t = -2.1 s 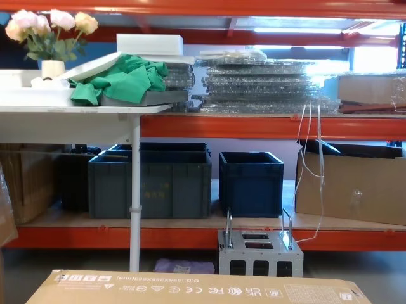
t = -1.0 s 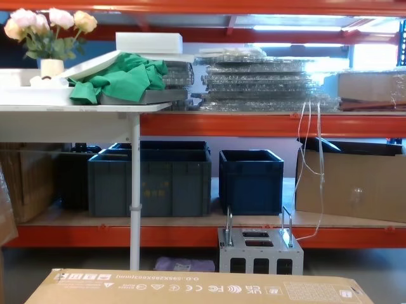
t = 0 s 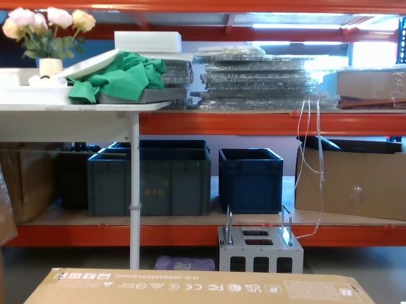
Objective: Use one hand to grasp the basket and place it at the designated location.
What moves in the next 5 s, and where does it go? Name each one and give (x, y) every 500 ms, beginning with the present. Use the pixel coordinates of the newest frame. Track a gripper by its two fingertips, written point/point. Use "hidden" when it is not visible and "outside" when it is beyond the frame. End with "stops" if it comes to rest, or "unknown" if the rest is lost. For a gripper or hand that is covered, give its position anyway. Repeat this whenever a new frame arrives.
clear plastic basket with brown handle bar: hidden hidden hidden hidden hidden (403, 161) (403, 208) (393, 237) (378, 245) (364, 253) (351, 260)
black robot gripper: outside outside outside outside outside outside outside outside outside (404, 258)/(405, 263) (394, 263)/(397, 268)

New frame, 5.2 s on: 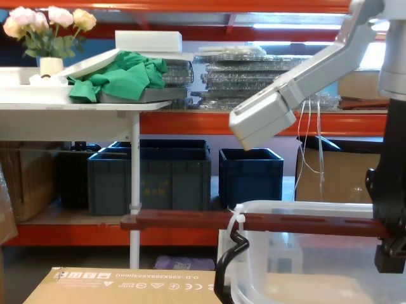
clear plastic basket with brown handle bar: (346, 263) (328, 270) (311, 280) (297, 289) (287, 295) (282, 300) stops
black robot gripper: (387, 267)/(391, 272) (356, 279)/(360, 285) (331, 296)/(335, 299) (317, 303)/(321, 303) (307, 303)/(311, 303) (300, 303)/(304, 303) (300, 303)/(306, 303) (301, 303)/(310, 303) (309, 303)/(325, 303) (318, 290)/(342, 303) (333, 257)/(353, 292)

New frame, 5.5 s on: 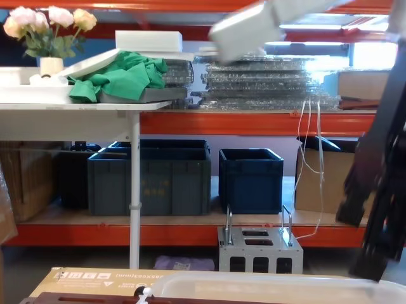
clear plastic basket with brown handle bar: (282, 300) (282, 300) (282, 300) (282, 300) (282, 300) (282, 300) (282, 300) (282, 300) (283, 300) (285, 299) (290, 293)
black robot gripper: (348, 224)/(364, 279) (344, 211)/(361, 263) (335, 212)/(351, 265) (317, 236)/(329, 291) (305, 258)/(315, 303) (301, 277)/(312, 303) (298, 296)/(310, 303) (296, 303)/(305, 303) (296, 303)/(303, 303) (310, 303)/(315, 303) (321, 303)/(325, 303)

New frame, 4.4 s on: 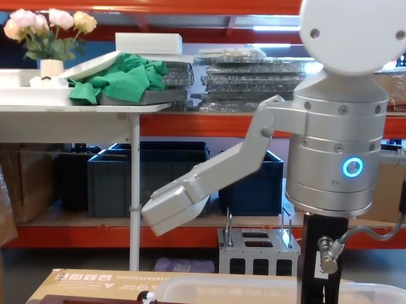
clear plastic basket with brown handle bar: (284, 300) (289, 294) (294, 288) (298, 282) (320, 267) (343, 252) (365, 237) (390, 211) (403, 187) hidden hidden
black robot gripper: (308, 303)/(313, 303) (319, 303)/(323, 303) (329, 303)/(333, 303) (339, 303)/(343, 303) outside outside outside outside outside outside outside

